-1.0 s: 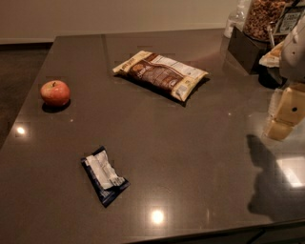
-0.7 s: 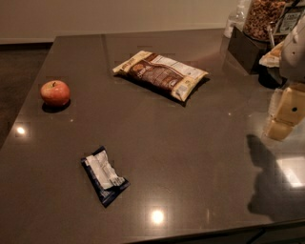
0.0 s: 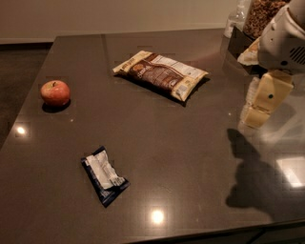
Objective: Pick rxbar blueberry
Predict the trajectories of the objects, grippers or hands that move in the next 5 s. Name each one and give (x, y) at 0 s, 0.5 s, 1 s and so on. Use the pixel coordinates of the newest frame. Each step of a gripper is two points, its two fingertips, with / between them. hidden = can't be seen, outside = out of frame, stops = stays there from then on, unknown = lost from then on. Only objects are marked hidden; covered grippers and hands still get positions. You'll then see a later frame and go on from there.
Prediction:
robot gripper: (246, 131)/(239, 60) (208, 135)/(210, 66) (175, 146)/(184, 78) (144, 161)/(160, 93) (125, 173)/(145, 108) (112, 183)/(135, 123) (99, 193)/(126, 139) (93, 200)/(121, 147) (87, 207)/(116, 155) (88, 196)/(111, 160) (90, 185)/(107, 164)

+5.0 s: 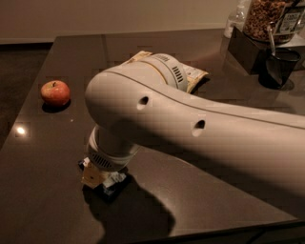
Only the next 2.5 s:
blue and white snack bar: (104, 175) (104, 168) (103, 156) (101, 144) (92, 135) (85, 130)
robot gripper: (90, 185)/(107, 164) (93, 176)/(105, 161) (92, 165)/(104, 150) (90, 154)/(101, 139) (80, 145)/(91, 130) (71, 139)/(84, 124)

